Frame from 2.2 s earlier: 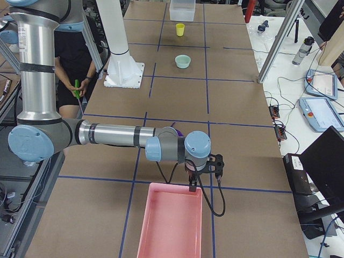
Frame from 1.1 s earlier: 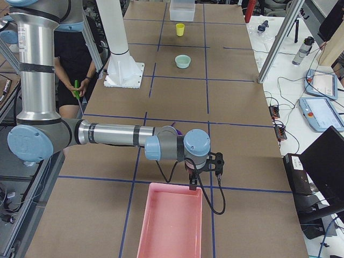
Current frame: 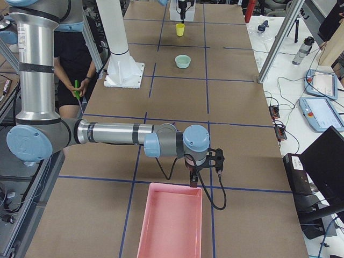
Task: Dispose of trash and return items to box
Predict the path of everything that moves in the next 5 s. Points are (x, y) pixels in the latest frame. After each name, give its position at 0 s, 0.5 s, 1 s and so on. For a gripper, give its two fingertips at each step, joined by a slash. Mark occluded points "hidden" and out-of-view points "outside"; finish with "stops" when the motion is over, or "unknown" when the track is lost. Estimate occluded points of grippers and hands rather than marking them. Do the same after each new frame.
yellow cup: (180, 30) (180, 30) (180, 29) (180, 28) (181, 26) (185, 19) hidden hidden hidden hidden hidden
robot's left gripper: (184, 21)/(182, 25) (182, 24)/(181, 29) (181, 27)/(179, 31) (180, 29)/(180, 30) (180, 27)/(180, 27) (183, 20)/(183, 20) (193, 8)/(193, 8) outside outside stops
robot's right gripper: (195, 164)/(194, 183) (195, 164)/(194, 183) (195, 163)/(194, 183) (199, 157)/(199, 176) (196, 151)/(196, 170) (194, 137)/(193, 154) (187, 131)/(186, 145) (179, 128)/(178, 142) (172, 131)/(172, 143) (169, 135)/(169, 144) (168, 138)/(168, 139)

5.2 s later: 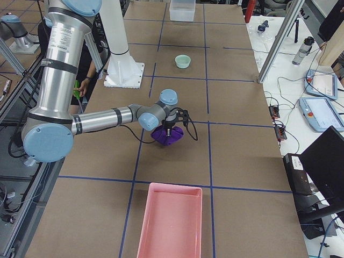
purple cloth: (167, 135) (173, 131) (179, 127) (185, 123) (187, 125) (188, 127) (189, 136) (187, 161) (185, 183) (181, 201) (177, 220)
robot's left gripper: outside outside (186, 1)/(186, 1) (184, 8)/(184, 8) (183, 11)/(183, 11) (186, 8)/(183, 11) outside outside (199, 0)/(197, 4) (196, 12)/(196, 15) (191, 22)/(192, 25)
robot's right gripper: (169, 134)/(169, 135) (175, 127)/(175, 128) (182, 122)/(182, 123) (187, 121)/(187, 123) (189, 122)/(189, 124) (190, 124)/(189, 126) (190, 130)/(190, 132) (190, 152)/(190, 154) (189, 187)/(190, 189) (185, 212)/(186, 215) (178, 213)/(179, 226)

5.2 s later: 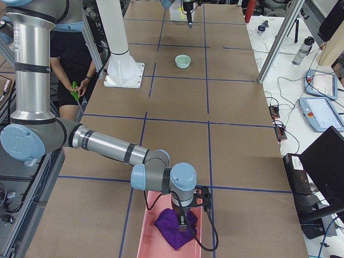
mint green bowl: (183, 61) (183, 61) (183, 61) (183, 61) (182, 61) (183, 57) (188, 46) (194, 34) (200, 22) (199, 13) (196, 6)
robot's left gripper: (189, 28)/(190, 30) (183, 41)/(184, 43) (181, 51)/(182, 56) (181, 55)/(183, 60) (181, 59)/(181, 61) (181, 55)/(181, 56) (190, 43)/(190, 43) (196, 33)/(196, 33) (200, 21)/(200, 21) (202, 9)/(202, 9) outside
robot's right gripper: (180, 207)/(181, 227) (187, 192)/(188, 213) (189, 175)/(190, 196) (192, 164)/(193, 183) (192, 163)/(193, 181) (193, 164)/(194, 183) (193, 166)/(194, 185) (191, 160)/(191, 179) (189, 161)/(189, 181) stops

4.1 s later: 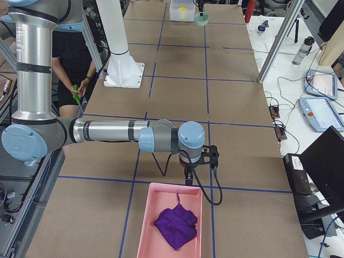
mint green bowl: (201, 19) (198, 11) (195, 4) hidden hidden (184, 6) stops
robot's left gripper: (201, 18)/(201, 18) (202, 7)/(202, 7) outside outside outside outside outside outside outside stops

